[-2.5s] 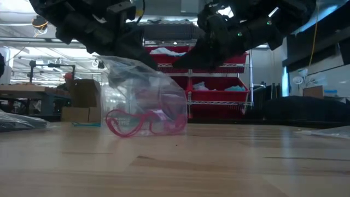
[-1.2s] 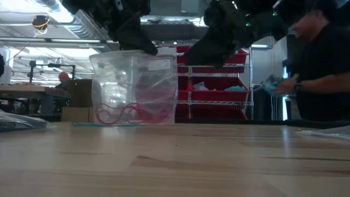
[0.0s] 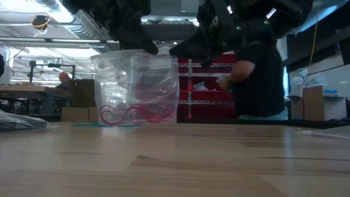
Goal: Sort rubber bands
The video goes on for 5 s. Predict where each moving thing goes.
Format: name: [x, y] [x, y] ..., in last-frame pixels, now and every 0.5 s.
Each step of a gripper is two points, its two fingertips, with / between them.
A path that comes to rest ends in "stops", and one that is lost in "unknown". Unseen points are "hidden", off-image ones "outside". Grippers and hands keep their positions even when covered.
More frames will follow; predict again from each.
clear zip bag with red rubber bands: [136, 88] [138, 88] [138, 88] [139, 89] [125, 94] [130, 93] [137, 92] [143, 91] [143, 89] [134, 92] [138, 90]
robot's left gripper: [157, 53]/[157, 52] [165, 42]/[165, 35] [166, 58]/[167, 51] [168, 55]/[168, 54] [154, 68]/[154, 68] [158, 64]/[158, 64] [166, 56]/[166, 56] [168, 55]/[168, 55] [168, 54]/[168, 53] [164, 59]/[164, 59] [168, 53]/[168, 53]
robot's right gripper: [170, 54]/[170, 54] [170, 54]/[170, 54] [170, 55]/[170, 55] [170, 54]/[170, 54] [170, 53]/[170, 53] [172, 58]/[172, 60] [169, 53]/[170, 57] [171, 57]/[171, 58] [184, 62]/[184, 62] [179, 59]/[180, 59] [171, 51]/[173, 56]

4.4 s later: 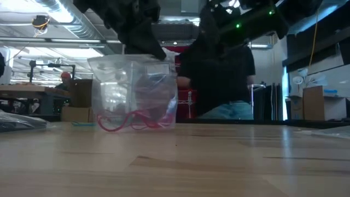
clear zip bag with red rubber bands: [133, 92] [138, 90] [139, 90] [132, 93] [119, 97] [133, 93] [136, 92] [138, 91] [138, 91] [135, 92] [132, 93]
robot's left gripper: [164, 59]/[164, 59] [166, 55]/[166, 55] [166, 55]/[166, 54] [163, 57]/[163, 56] [149, 69]/[149, 68] [159, 59]/[159, 59] [161, 58]/[161, 58] [164, 55]/[164, 54] [166, 54]/[166, 53] [161, 57]/[161, 57] [157, 61]/[157, 60]
robot's right gripper: [180, 60]/[180, 60] [174, 53]/[175, 58] [169, 52]/[170, 56] [170, 44]/[170, 44] [173, 41]/[173, 41] [171, 52]/[170, 59] [170, 48]/[169, 55] [168, 47]/[168, 51] [168, 50]/[168, 50] [180, 31]/[180, 31] [178, 50]/[178, 50]

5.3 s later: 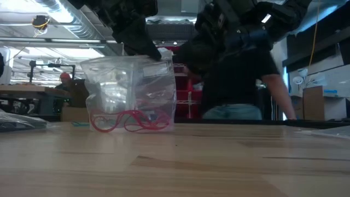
robot's left gripper: [159, 59]/[159, 58] [162, 56]/[162, 55] [161, 57]/[161, 57] [161, 57]/[161, 57] [161, 56]/[161, 56] [146, 69]/[146, 69] [153, 61]/[153, 60] [160, 58]/[160, 57] [161, 56]/[161, 56] [162, 55]/[162, 55] [157, 59]/[157, 59]
robot's right gripper: [174, 54]/[173, 59] [160, 50]/[160, 60] [164, 53]/[163, 61] [165, 53]/[165, 58] [164, 46]/[164, 46] [172, 30]/[172, 30] [173, 47]/[172, 49] [168, 47]/[168, 59] [167, 48]/[167, 54] [167, 50]/[167, 50] [168, 52]/[168, 52]

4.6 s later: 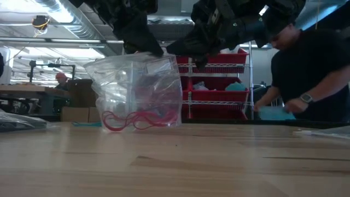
robot's left gripper: [161, 56]/[161, 55] [153, 62]/[153, 62] [153, 62]/[153, 62] [162, 53]/[162, 52] [164, 53]/[164, 52] [158, 52]/[160, 45] [162, 50]/[162, 42] [162, 51]/[163, 45] [163, 52]/[163, 49] [163, 52]/[163, 51] [158, 54]/[158, 54]
robot's right gripper: [168, 50]/[168, 50] [170, 54]/[170, 54] [171, 56]/[171, 56] [167, 44]/[166, 53] stops

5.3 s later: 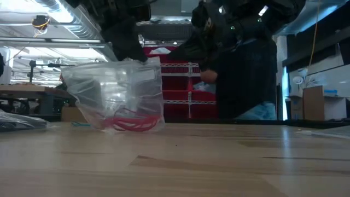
clear zip bag with red rubber bands: [117, 94] [126, 94] [132, 92] [132, 92] [132, 92] [134, 94] [143, 97] [155, 98] [157, 102] [157, 114] [133, 120]
robot's left gripper: [145, 63]/[145, 63] [153, 59]/[153, 58] [156, 56]/[156, 56] [156, 56]/[156, 55] [157, 56]/[156, 55] [156, 58]/[156, 58] [149, 63]/[149, 62] [124, 76]/[124, 76] [129, 71]/[127, 70] [150, 48]/[150, 41] [149, 117]/[148, 116]
robot's right gripper: [168, 57]/[168, 57] [186, 61]/[186, 61] [164, 55]/[164, 63] [175, 51]/[173, 56] [160, 51]/[159, 56] [159, 61]/[159, 61] [168, 68]/[168, 68] [181, 68]/[181, 68] [179, 66]/[180, 66] [184, 33]/[183, 43] [217, 74]/[216, 78]

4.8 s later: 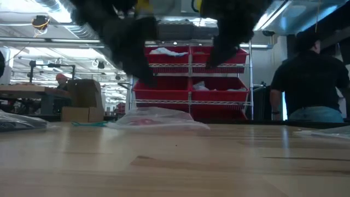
clear zip bag with red rubber bands: [156, 119] [98, 121] [63, 117] stops
empty clear zip bag: [331, 132] [331, 132] [323, 132] [299, 129] [270, 128] [257, 127] [250, 127] [239, 126] stops
robot's left gripper: [156, 82]/[156, 78] [100, 131]/[96, 132] [108, 66]/[105, 61] [133, 59]/[130, 55] [148, 82]/[146, 81] [158, 105]/[156, 106] [174, 120]/[170, 122] [181, 119]/[177, 124] [174, 125]/[169, 129] [173, 139]/[166, 143] [171, 146]/[170, 147]
robot's right gripper: [208, 59]/[205, 67] [250, 84]/[248, 87] [324, 95]/[315, 93] [333, 147]/[327, 145] [196, 123]/[195, 119] [200, 100]/[197, 100] [246, 123]/[240, 124] [204, 139]/[201, 134] [199, 137]/[195, 132] [198, 136]/[195, 132] [199, 131]/[197, 130]

